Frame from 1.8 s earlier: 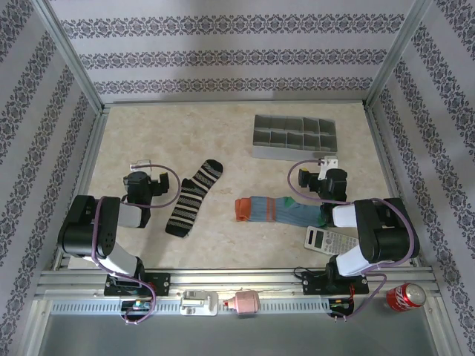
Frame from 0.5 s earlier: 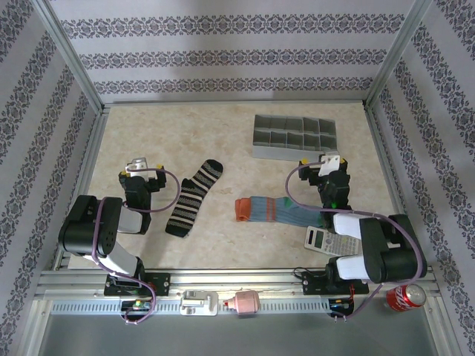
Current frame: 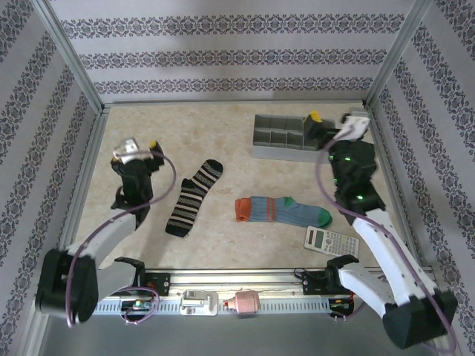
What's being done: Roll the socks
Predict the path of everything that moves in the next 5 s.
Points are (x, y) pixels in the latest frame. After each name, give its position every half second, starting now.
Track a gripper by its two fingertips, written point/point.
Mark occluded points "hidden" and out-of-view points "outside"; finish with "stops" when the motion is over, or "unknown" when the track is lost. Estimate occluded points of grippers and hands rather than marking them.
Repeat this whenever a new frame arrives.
black and white striped socks: (193, 197) (193, 197) (201, 196) (203, 195) (203, 195) (204, 194) (204, 193) (204, 193) (204, 193) (206, 192) (207, 190)
robot's left gripper: (124, 154)/(151, 144) (164, 189)/(172, 183) (189, 213)/(189, 213) (179, 201)/(180, 199) (172, 208)/(174, 206) (174, 209)/(176, 207) (176, 213)/(178, 210) (182, 234)/(186, 226) (188, 226)/(191, 218) (191, 220)/(191, 220) (190, 218)/(190, 218)
robot's right gripper: (314, 113)/(346, 116) (232, 186)/(249, 179) (215, 214)/(226, 199) (205, 243)/(205, 227) (201, 238)/(201, 230) (202, 234)/(202, 234) (203, 224)/(203, 224) (203, 222)/(203, 222) (203, 222)/(203, 222) (207, 226)/(212, 219) (205, 233)/(205, 219)

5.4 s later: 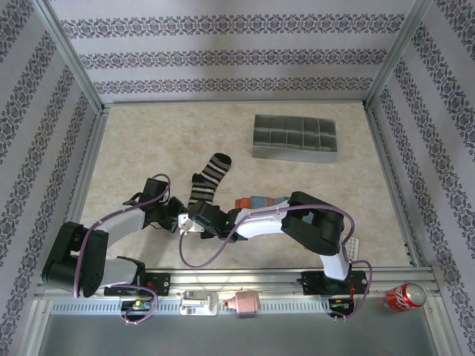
robot's left gripper: (190, 217)/(190, 217) (180, 222)/(185, 212) (179, 222)/(183, 211) (186, 224)/(190, 213) (191, 219)/(191, 219) (191, 224)/(191, 224) (191, 224)/(191, 224) (188, 227)/(191, 221) (184, 227)/(188, 216) (189, 220)/(192, 211) (193, 219)/(196, 210)
robot's right gripper: (201, 220)/(201, 213) (197, 219)/(197, 219) (200, 221)/(200, 221) (200, 220)/(200, 220) (201, 222)/(201, 222) (201, 235)/(203, 221) (201, 226)/(201, 220) (202, 224)/(202, 224) (204, 222)/(204, 222) stops

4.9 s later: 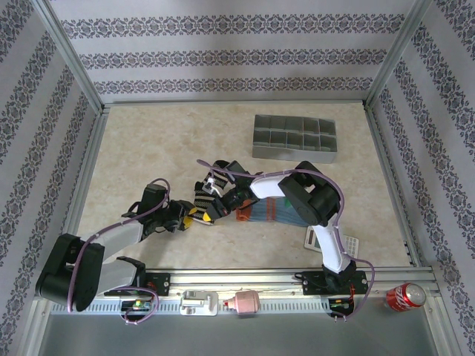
robot's left gripper: (193, 218)/(196, 210) (197, 215)/(197, 215) (194, 219)/(194, 219) (194, 222)/(194, 221) (191, 223)/(194, 217) (184, 219)/(188, 205) (191, 221)/(196, 208) (199, 215)/(199, 215) (195, 221)/(195, 221) (195, 221)/(195, 221) (184, 219)/(188, 205)
robot's right gripper: (207, 219)/(207, 219) (207, 219)/(207, 219) (217, 231)/(223, 218) (207, 234)/(205, 219) (203, 222)/(203, 222) (204, 220)/(204, 220) (205, 218)/(205, 218) (206, 219)/(207, 217) (210, 234)/(211, 218) (204, 222)/(203, 221) (203, 219)/(203, 219)

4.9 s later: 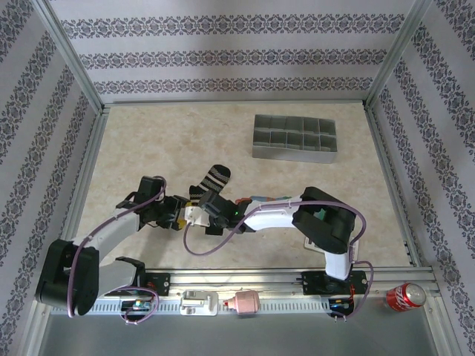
black and white striped socks: (207, 192) (207, 193) (208, 194) (208, 200) (208, 202) (208, 199) (209, 196) (210, 196) (210, 198) (210, 203) (209, 205)
robot's left gripper: (185, 220)/(190, 207) (185, 221)/(189, 208) (192, 216)/(194, 211) (191, 224)/(191, 224) (190, 227)/(190, 227) (186, 228)/(189, 220) (180, 224)/(184, 209) (190, 219)/(194, 206) (196, 217)/(198, 212) (192, 224)/(192, 224) (192, 227)/(192, 227)
robot's right gripper: (203, 220)/(203, 220) (202, 217)/(202, 217) (202, 217)/(202, 217) (209, 235)/(212, 220) (199, 238)/(198, 225) (196, 225)/(196, 225) (199, 218)/(199, 218) (202, 213)/(202, 213) (203, 214)/(203, 214) (211, 231)/(214, 218) (201, 237)/(200, 223)

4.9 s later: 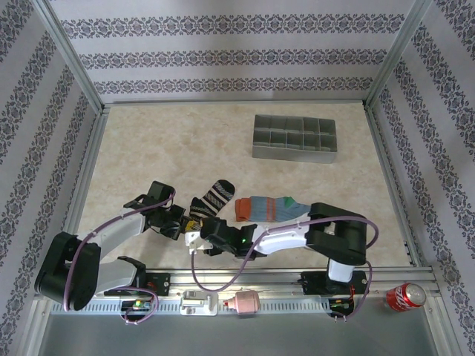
robot's left gripper: (192, 227)/(192, 227) (187, 230)/(191, 220) (178, 228)/(183, 213) (186, 222)/(191, 209) (195, 217)/(196, 216) (192, 227)/(192, 226) (192, 227)/(192, 226) (186, 231)/(191, 218) (175, 225)/(178, 208) (185, 220)/(189, 207) (194, 223)/(199, 211)
robot's right gripper: (204, 239)/(204, 224) (198, 226)/(198, 226) (200, 222)/(200, 221) (202, 219)/(202, 218) (204, 219)/(204, 219) (207, 237)/(209, 222) (200, 234)/(198, 223) (200, 224)/(200, 224) (203, 221)/(203, 221) (206, 217)/(206, 217) (207, 216)/(207, 216)

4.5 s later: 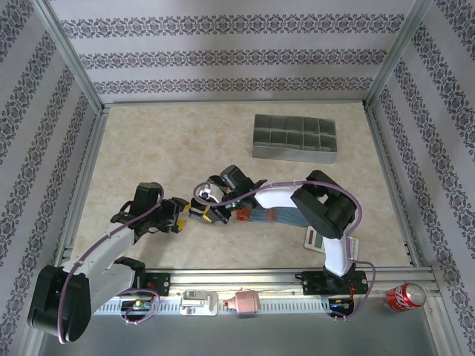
black and white striped socks: (206, 200) (209, 200) (212, 201) (215, 202) (213, 201) (211, 200) (211, 200) (212, 201) (213, 209) stops
robot's left gripper: (185, 220)/(189, 207) (194, 223)/(199, 211) (197, 220)/(201, 215) (197, 220)/(200, 215) (192, 221)/(198, 212) (182, 217)/(188, 202) (192, 219)/(198, 205) (197, 218)/(201, 209) (203, 215)/(203, 214) (195, 226)/(196, 225) (194, 225)/(195, 224)
robot's right gripper: (206, 216)/(206, 216) (207, 216)/(207, 216) (214, 225)/(217, 216) (212, 232)/(214, 216) (207, 218)/(207, 218) (205, 217)/(205, 217) (208, 214)/(208, 214) (211, 213)/(211, 213) (213, 220)/(215, 216) (209, 244)/(212, 227) (206, 227)/(206, 225)

